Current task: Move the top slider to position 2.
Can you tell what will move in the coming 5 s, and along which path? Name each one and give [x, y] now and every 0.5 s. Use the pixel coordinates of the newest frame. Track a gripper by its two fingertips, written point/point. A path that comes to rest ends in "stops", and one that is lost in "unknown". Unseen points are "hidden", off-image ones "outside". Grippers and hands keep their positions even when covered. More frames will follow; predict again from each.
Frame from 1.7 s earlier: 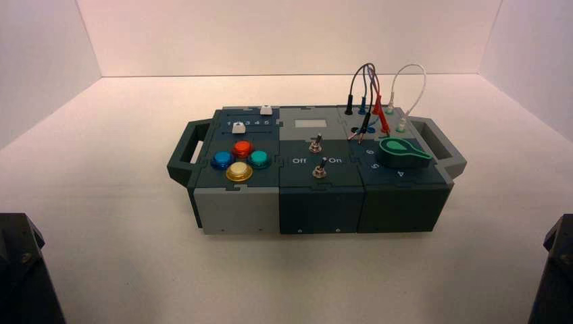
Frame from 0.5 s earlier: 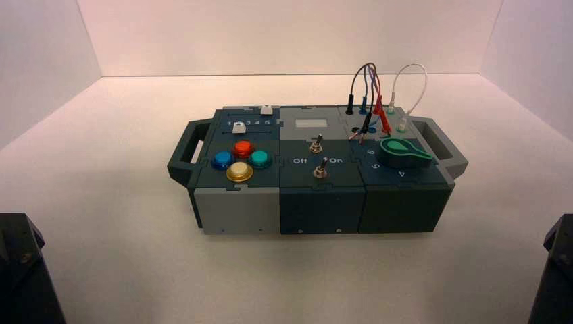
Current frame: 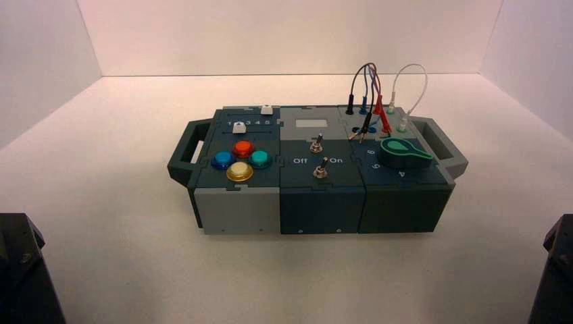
robot's left gripper: outside [132, 2]/[132, 2] [151, 32]/[151, 32] [166, 45]/[166, 45] [205, 51]/[205, 51] [244, 81]/[244, 81] [264, 82]/[264, 82] [276, 87]/[276, 87] [277, 99]/[277, 99] stops
robot's right gripper: outside outside [406, 5]/[407, 5] [378, 24]/[378, 24] [360, 19]/[361, 19] [367, 26]/[367, 26] [367, 28]/[367, 28] [369, 27]/[369, 27] [348, 38]/[348, 38] [327, 54]/[327, 54] [317, 58]/[317, 58]

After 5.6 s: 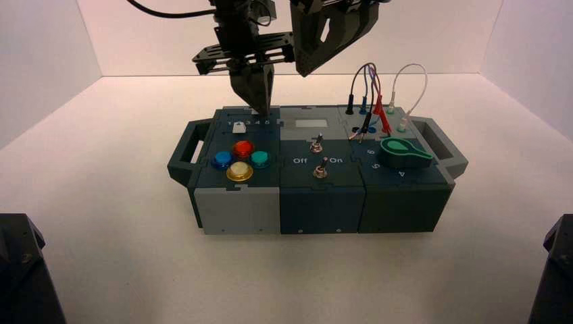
white slider knob: [256, 110] [256, 110] [255, 110] [255, 110] [254, 110] [248, 110] [240, 110] [235, 110] stops
robot's left gripper: [267, 104]/[267, 104] [254, 104]/[254, 104] [256, 97]/[256, 97] [273, 101]/[273, 100] [272, 98]/[272, 98] [260, 102]/[260, 102] [249, 98]/[249, 98] [246, 99]/[246, 99] [240, 89]/[240, 89] [226, 87]/[226, 87] [227, 92]/[227, 92]
robot's right gripper: [305, 67]/[305, 67] [302, 70]/[302, 70] [301, 72]/[301, 72] [299, 74]/[299, 74] [299, 74]/[300, 74] [298, 72]/[298, 72] [294, 70]/[294, 70] [285, 73]/[285, 72] [285, 73]/[285, 73] [327, 53]/[327, 53] [386, 11]/[387, 11]

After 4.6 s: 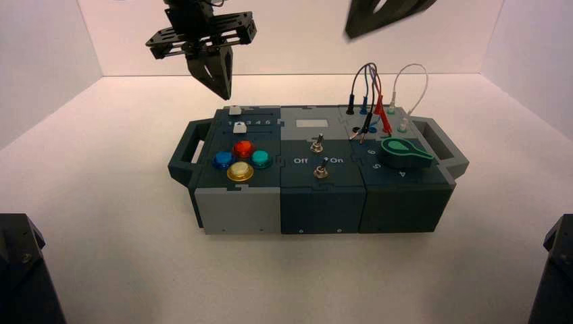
robot's left gripper: [226, 87]/[226, 87] [226, 95]/[227, 95] [227, 105]/[227, 105] [227, 106]/[227, 106] [228, 103]/[228, 103] [232, 101]/[232, 101] stops
robot's right gripper: [350, 36]/[351, 36] [389, 14]/[389, 14] [392, 15]/[392, 15] [370, 33]/[371, 34] [371, 35]/[372, 35] [371, 36]/[371, 36] [369, 40]/[370, 41] [368, 41]/[368, 41] stops

